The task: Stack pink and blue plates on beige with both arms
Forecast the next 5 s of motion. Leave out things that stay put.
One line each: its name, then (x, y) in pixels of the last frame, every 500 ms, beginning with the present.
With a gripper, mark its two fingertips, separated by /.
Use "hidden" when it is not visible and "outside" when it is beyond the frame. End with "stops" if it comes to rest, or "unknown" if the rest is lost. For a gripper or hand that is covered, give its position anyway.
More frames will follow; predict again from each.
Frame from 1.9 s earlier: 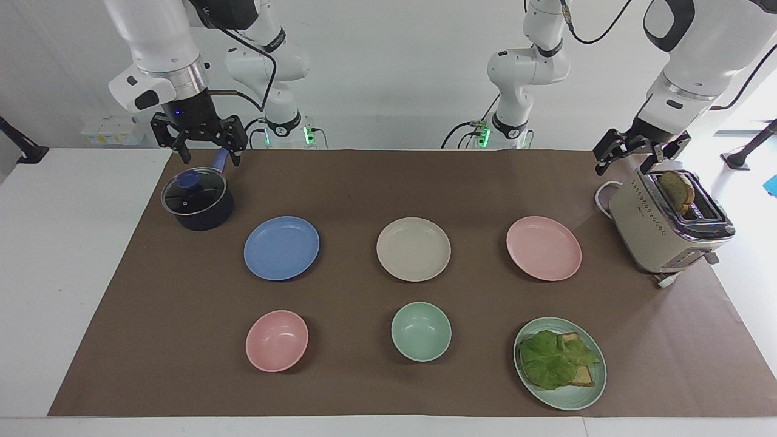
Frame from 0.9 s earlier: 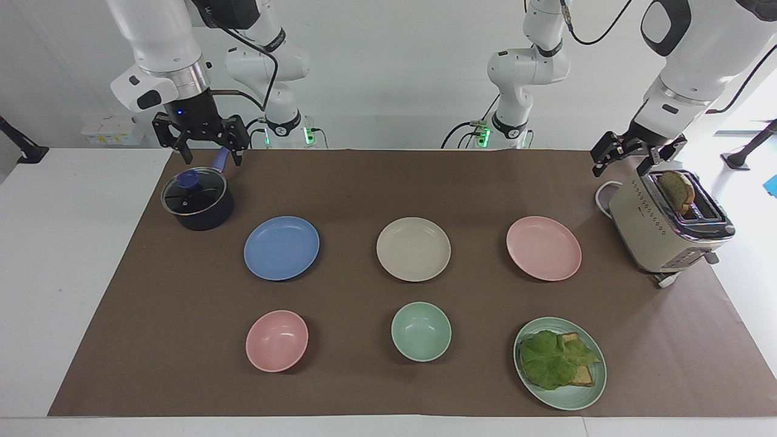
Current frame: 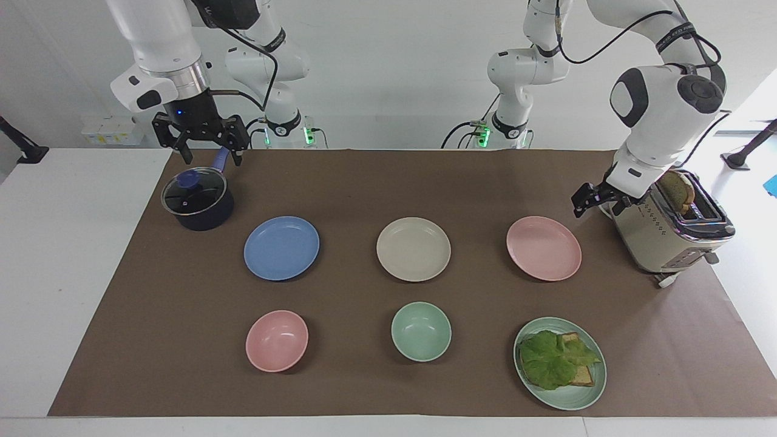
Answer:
pink plate: (544, 248) (544, 248) (544, 248) (544, 248) (538, 244) (515, 234) (461, 227) (430, 239) (416, 245) stops
robot's left gripper: (579, 214)/(615, 211) (569, 239)/(600, 233) (565, 244)/(591, 235) (567, 240)/(577, 236) (568, 232)/(570, 231) (550, 219)/(551, 219) (493, 213)/(494, 212) (458, 228)/(459, 227) (446, 231)/(462, 227) (489, 237)/(520, 231) (556, 230)/(592, 229)

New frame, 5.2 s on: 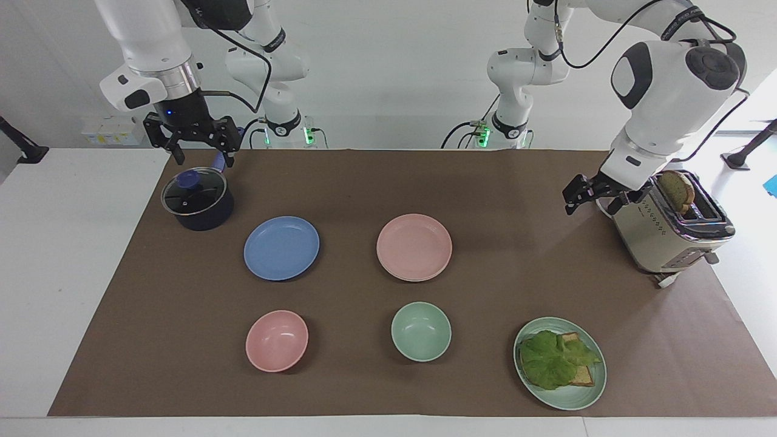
blue plate: (282, 248) (282, 248) (282, 248) (282, 248) (282, 248) (282, 248) (282, 248) (285, 249) (293, 251) (312, 249) (359, 239)
robot's left gripper: (570, 213)/(610, 212) (578, 201)/(619, 200) (586, 201)/(626, 200) stops
robot's right gripper: (183, 161)/(229, 164) (190, 182)/(235, 184) (214, 233)/(254, 234) (230, 252)/(266, 253) (234, 253)/(268, 252) (230, 254)/(264, 252) (233, 255)/(259, 253) (246, 253)/(247, 253) (254, 254)/(256, 253) (267, 252)/(269, 252) (322, 240)/(323, 240)

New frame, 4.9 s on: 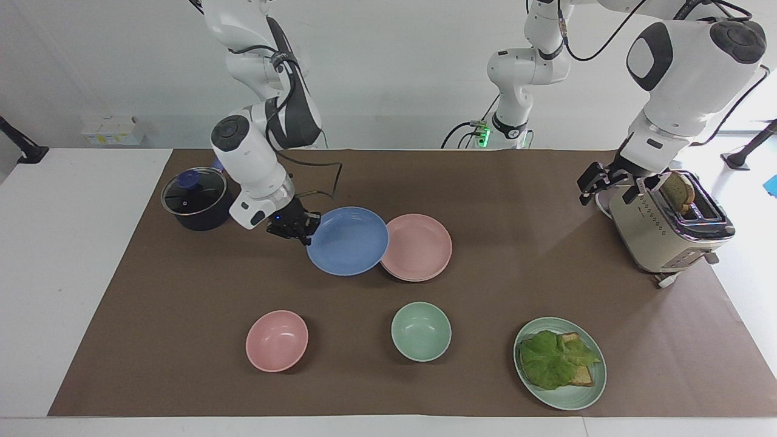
blue plate: (347, 240) (397, 235) (416, 237) (416, 240) stops
robot's right gripper: (308, 243)/(309, 243) (358, 233)/(360, 233) (377, 236)/(378, 236) (378, 239)/(379, 239) (374, 241)/(376, 241) (365, 241)/(385, 240) (331, 244)/(365, 243) (262, 212)/(300, 215) (223, 175)/(266, 179) (216, 171)/(260, 174) (213, 170)/(258, 171)

